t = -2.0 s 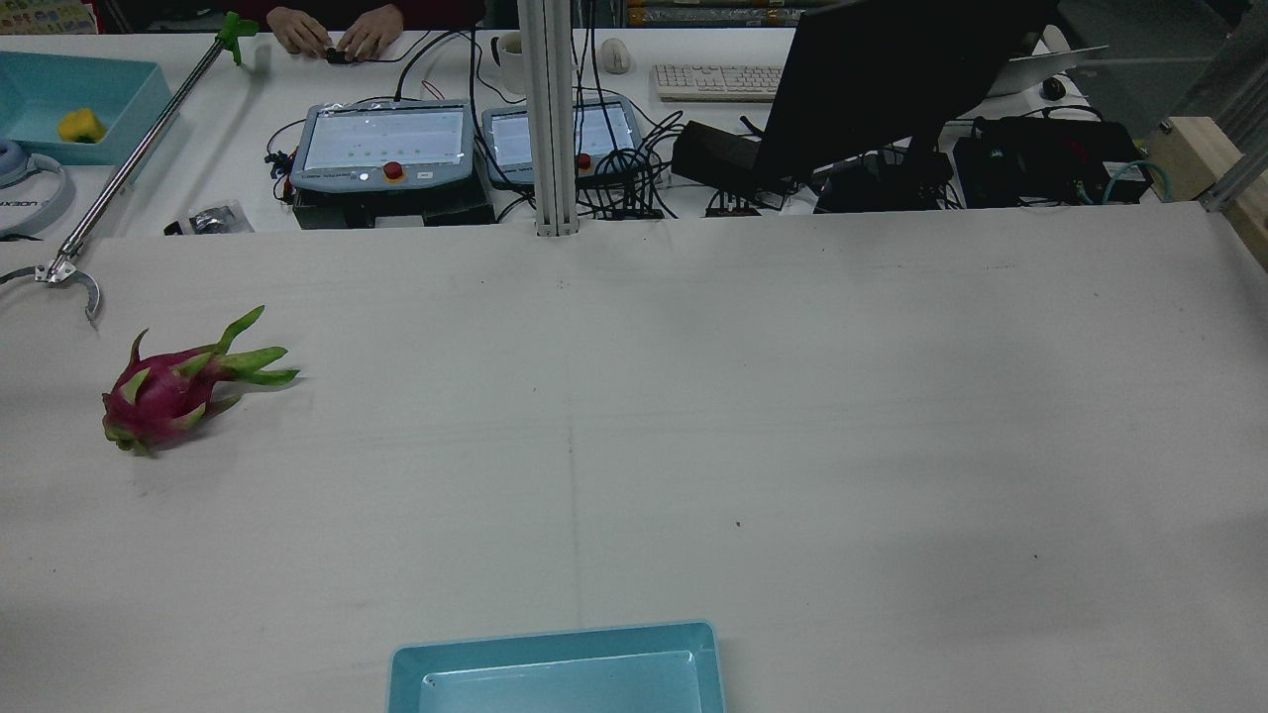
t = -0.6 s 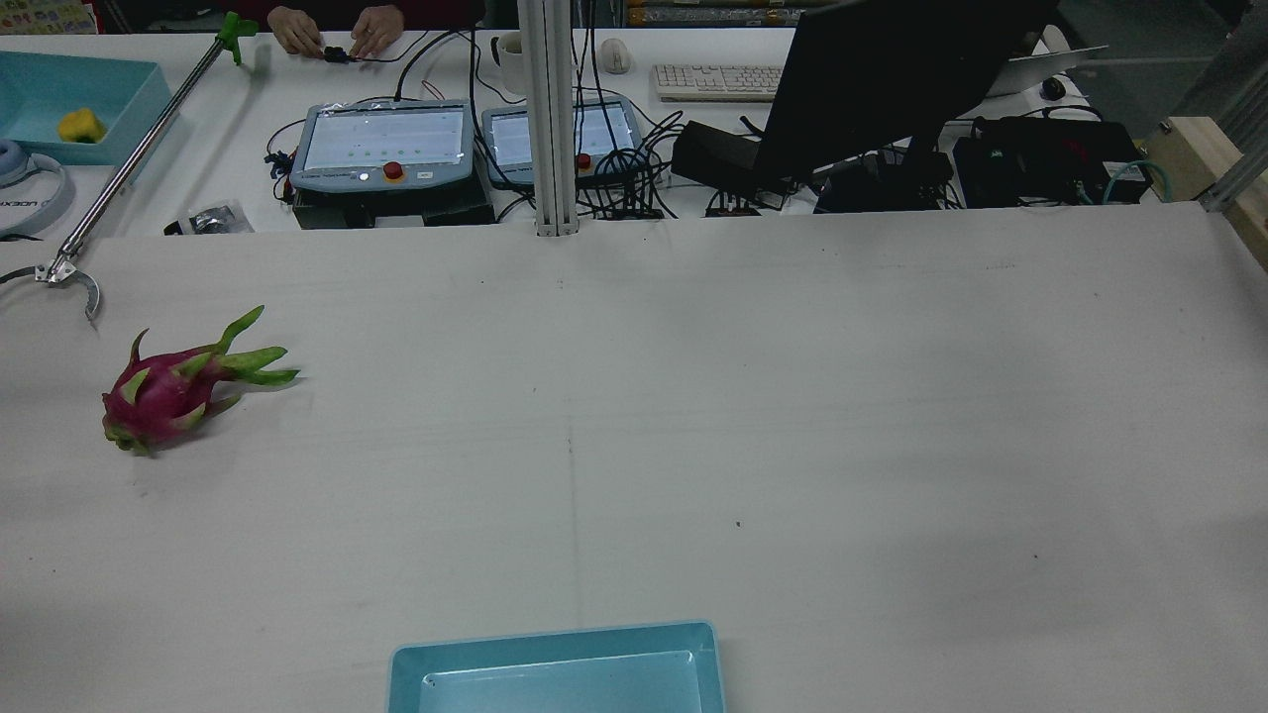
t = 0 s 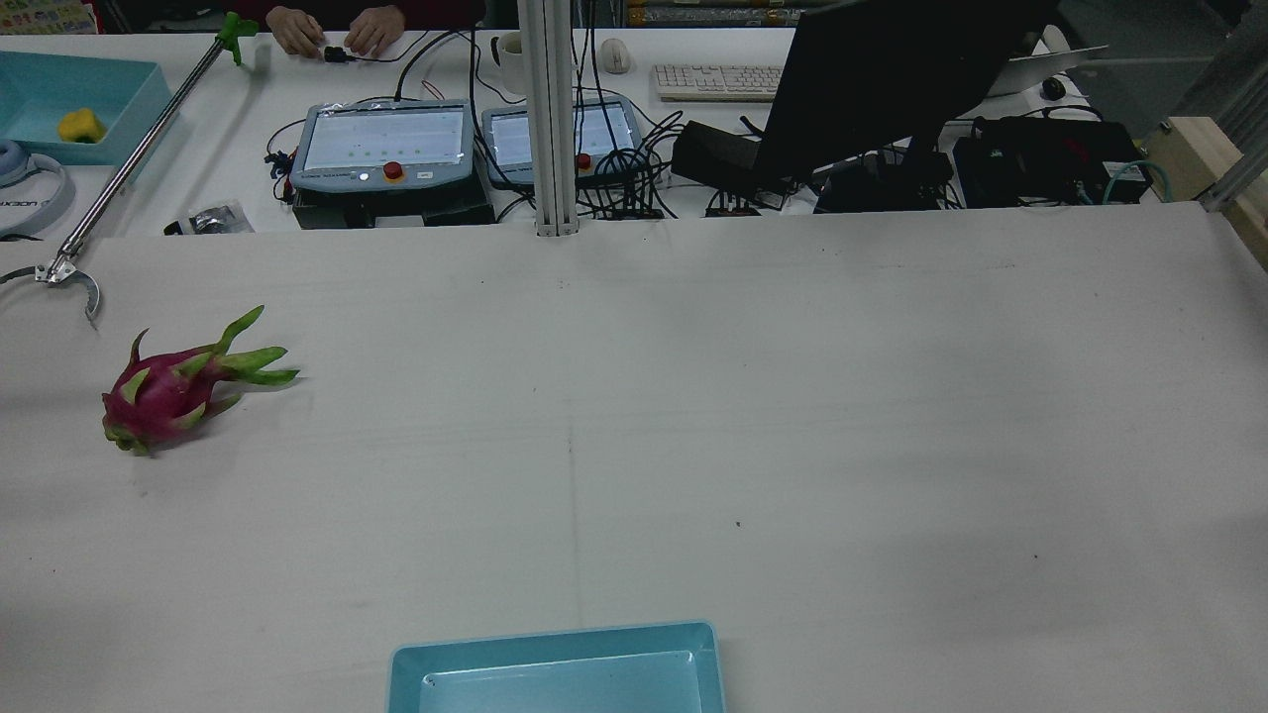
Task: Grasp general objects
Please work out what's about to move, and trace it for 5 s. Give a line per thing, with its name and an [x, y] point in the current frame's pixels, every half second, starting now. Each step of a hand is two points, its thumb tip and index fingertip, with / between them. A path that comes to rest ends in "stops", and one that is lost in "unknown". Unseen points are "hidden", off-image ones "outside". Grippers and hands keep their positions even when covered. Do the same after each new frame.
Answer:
five-fingered robot hand: outside outside outside outside [52, 310]/[62, 153] [123, 358]/[129, 211] [169, 382]/[162, 245] [186, 389]/[174, 260] [202, 397]/[188, 272] [219, 403]/[205, 280] [223, 407]/[209, 284]

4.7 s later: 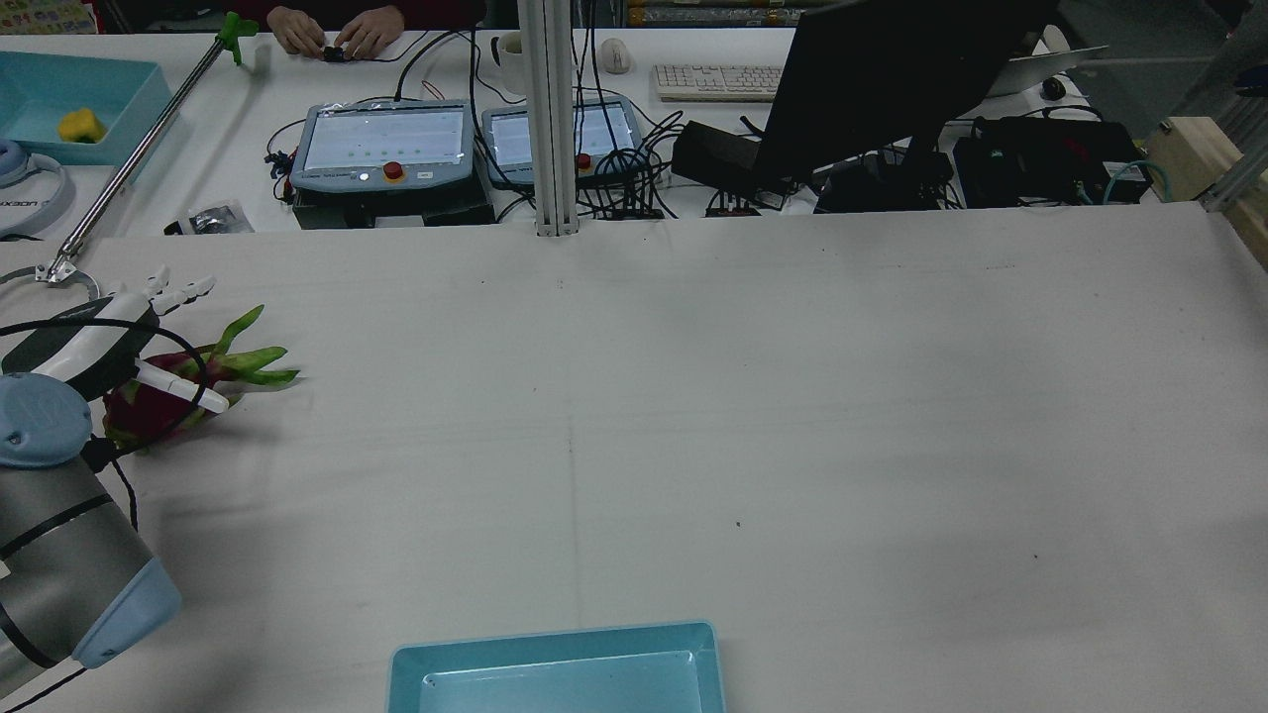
five-fingered robot hand: [226, 406]/[212, 283] [222, 407]/[206, 285] [224, 411]/[208, 289] [230, 416]/[214, 295] [242, 426]/[226, 307] [240, 429]/[219, 310] [239, 431]/[212, 313] [238, 435]/[207, 316] [242, 439]/[209, 324] [246, 443]/[212, 332] [237, 436]/[195, 337]

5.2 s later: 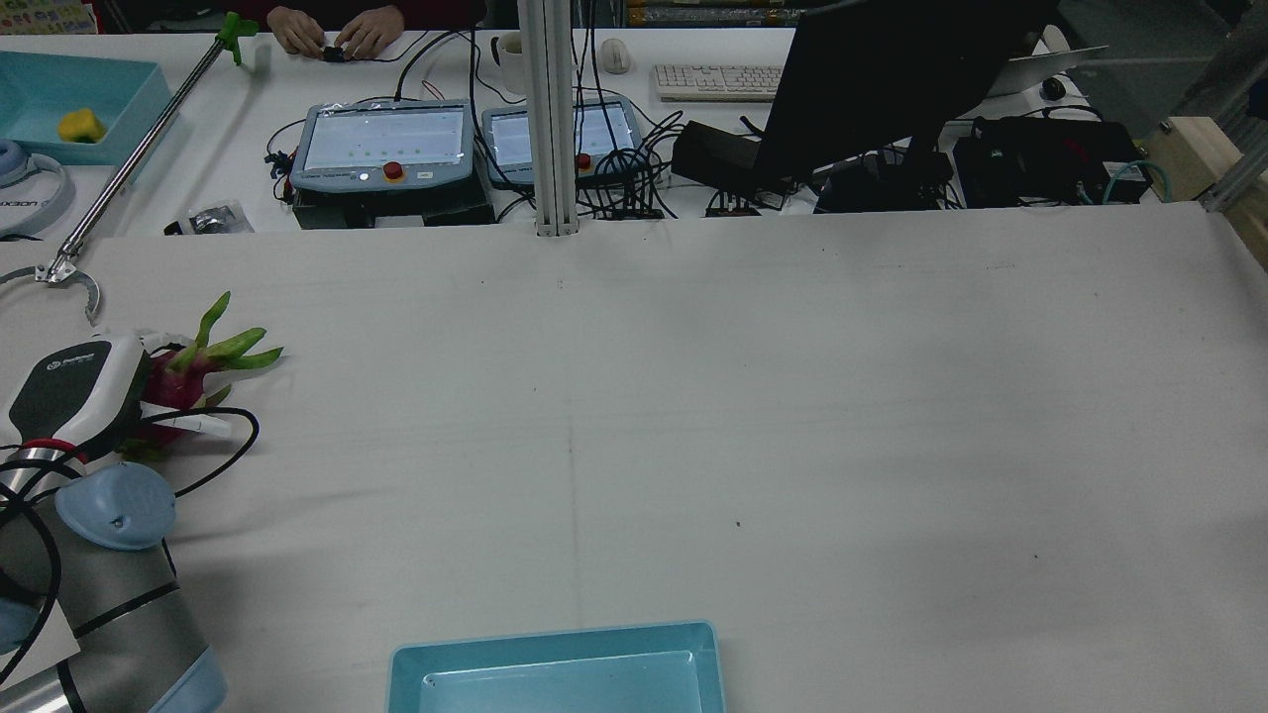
pink dragon fruit: [164, 384] [162, 426] [149, 440] [149, 442] [148, 447] [147, 451] [141, 457] [121, 448] stops
five-fingered robot hand: [232, 430]/[182, 347] [204, 414]/[167, 380] [192, 395]/[154, 384] [186, 375]/[152, 371] [202, 351]/[166, 346] [243, 372]/[207, 319] [203, 386]/[158, 296] [156, 411]/[95, 324] [160, 450]/[91, 369] [170, 446]/[93, 370] [192, 440]/[118, 364]

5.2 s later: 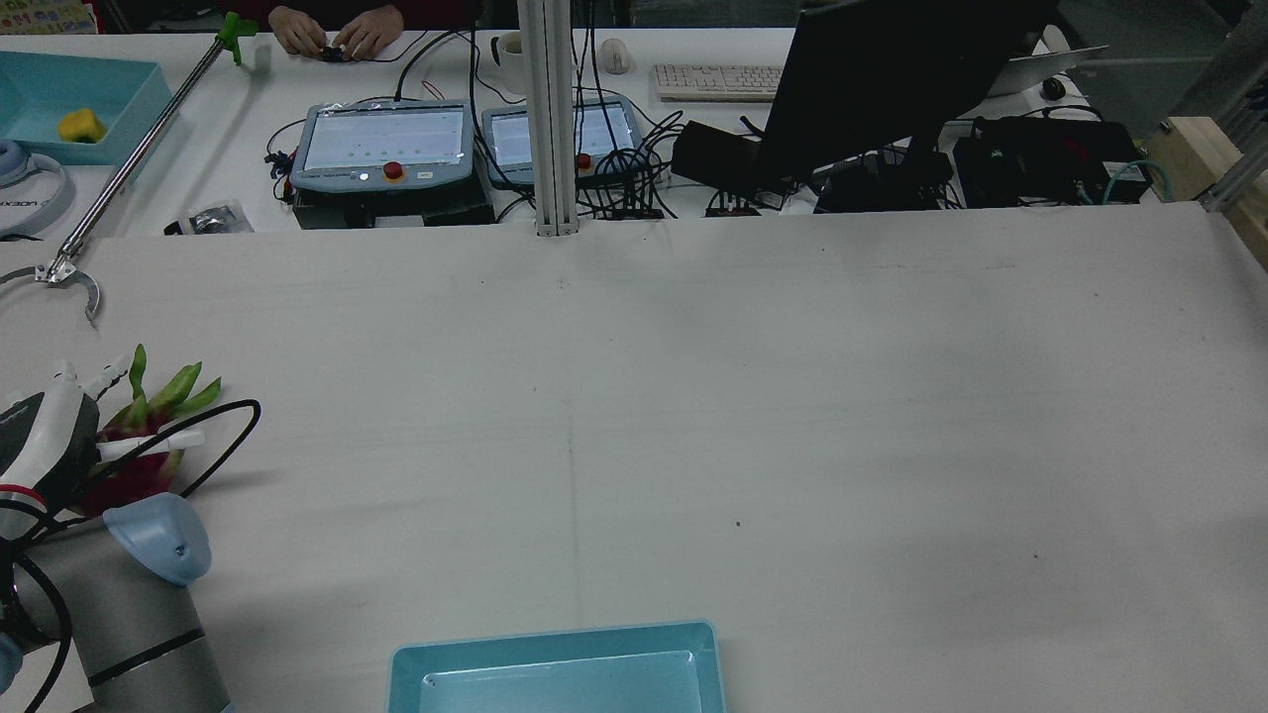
pink dragon fruit: [127, 452] [127, 452] [127, 452] [130, 453] [132, 454] [130, 454] [130, 455] [132, 458] [134, 465] [137, 471] [127, 405]
five-fingered robot hand: [202, 438]/[129, 360] [205, 454]/[143, 372] [209, 457]/[142, 370] [223, 465]/[146, 373] [230, 477]/[150, 381] [224, 480]/[145, 383] [220, 478]/[142, 393] [210, 471]/[139, 407] [189, 461]/[135, 419] [167, 450]/[131, 431] [147, 373]/[119, 363]

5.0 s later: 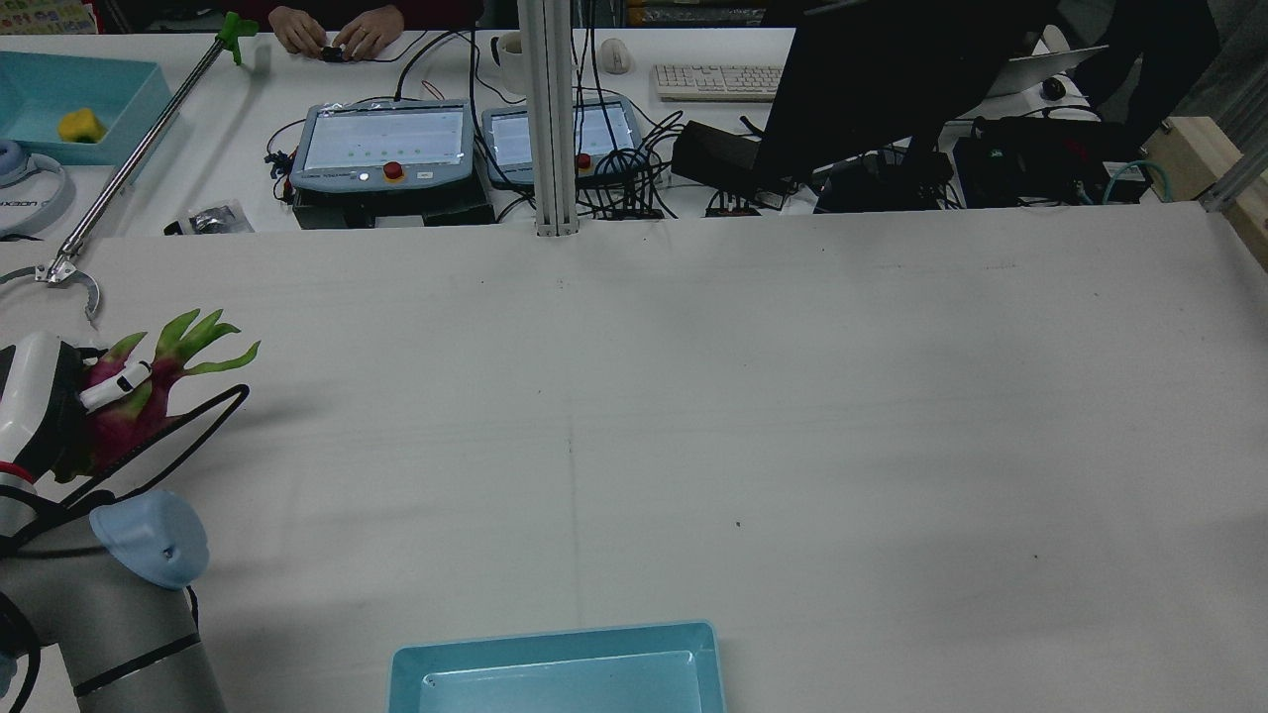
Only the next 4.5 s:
pink dragon fruit: [127, 402] [164, 332] [206, 253] [265, 216] [348, 259] [410, 343] [479, 457] [540, 551] [591, 610] [604, 629]
five-fingered robot hand: [147, 370]/[119, 360] [163, 288]/[156, 286] [194, 205]/[209, 204] [237, 161]/[283, 165] [330, 226]/[384, 201] [391, 332]/[465, 291] [449, 475]/[551, 415] [500, 607]/[616, 519] [549, 704]/[672, 588] [524, 711]/[691, 621]

